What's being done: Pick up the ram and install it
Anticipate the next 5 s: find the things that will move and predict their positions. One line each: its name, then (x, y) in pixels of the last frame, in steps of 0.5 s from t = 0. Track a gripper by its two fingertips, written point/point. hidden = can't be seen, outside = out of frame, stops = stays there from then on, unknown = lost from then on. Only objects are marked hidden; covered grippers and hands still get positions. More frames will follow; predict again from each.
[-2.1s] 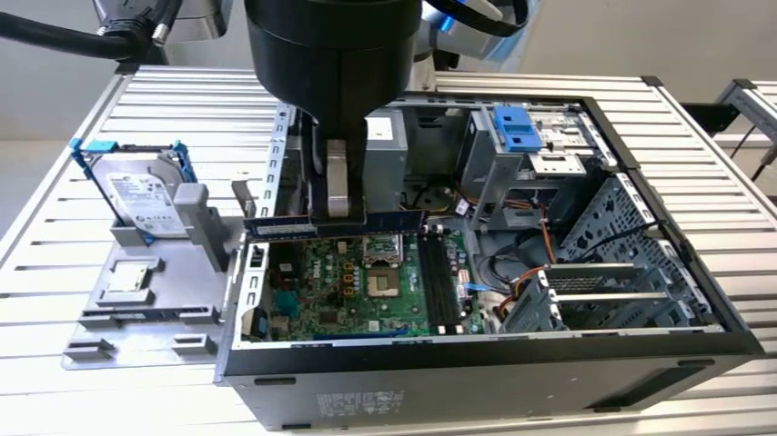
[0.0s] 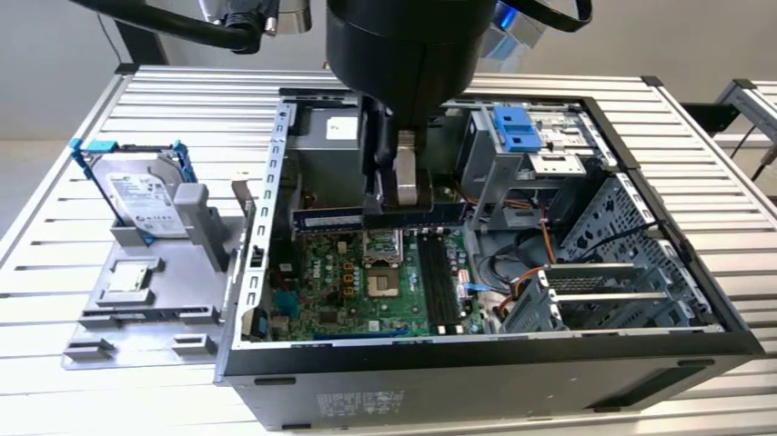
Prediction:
blue RAM stick: (380, 217) (391, 214) (402, 212) (412, 210) (423, 205) (436, 202) (440, 200) (442, 199) (444, 198) stops
gripper: (368, 221)/(368, 221) (383, 218)/(383, 218) (395, 215)/(395, 215) (402, 213)/(402, 213) (413, 207)/(413, 207) (427, 204)/(427, 204) (431, 203)/(431, 203) (432, 203)/(432, 203) (436, 202)/(436, 202) (436, 199)/(436, 199) (436, 195)/(436, 195)

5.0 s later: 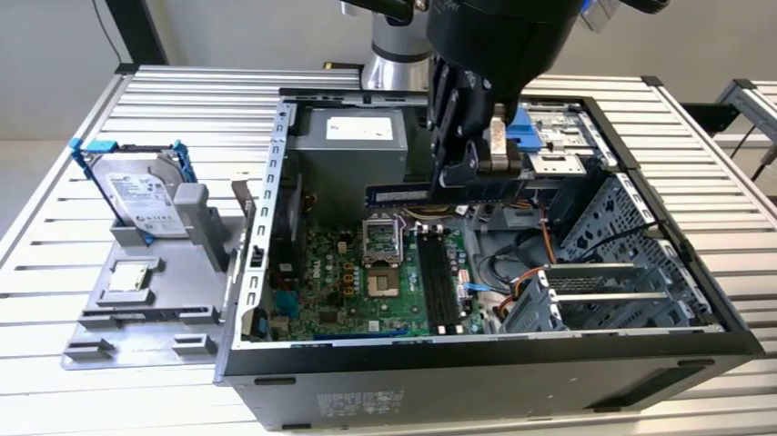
blue RAM stick: (446, 193) (446, 192) (445, 189) (443, 182) (442, 175) (440, 167) (438, 159) (436, 150) (434, 142) stops
gripper: (436, 195)/(436, 195) (436, 195)/(436, 195) (435, 190)/(435, 190) (432, 179)/(432, 179) (431, 175)/(431, 175) (430, 172)/(430, 172) (429, 165)/(429, 165) (425, 148)/(425, 148) (424, 139)/(424, 139) stops

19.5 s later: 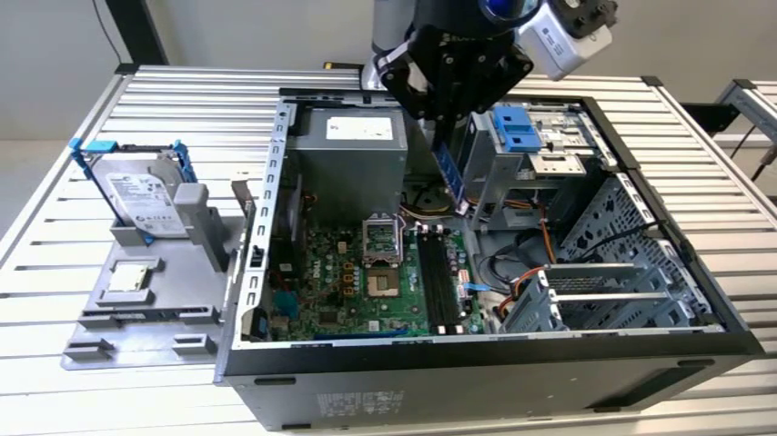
blue RAM stick: (439, 150) (440, 151) (441, 151) (448, 152) (460, 153) (472, 155) (477, 159) (478, 162) stops
gripper: (434, 145)/(434, 145) (435, 145)/(435, 145) (435, 145)/(435, 145) (443, 146)/(443, 146) (459, 146)/(459, 146) (468, 148)/(468, 148) (473, 153)/(473, 153) (474, 156)/(474, 156) stops

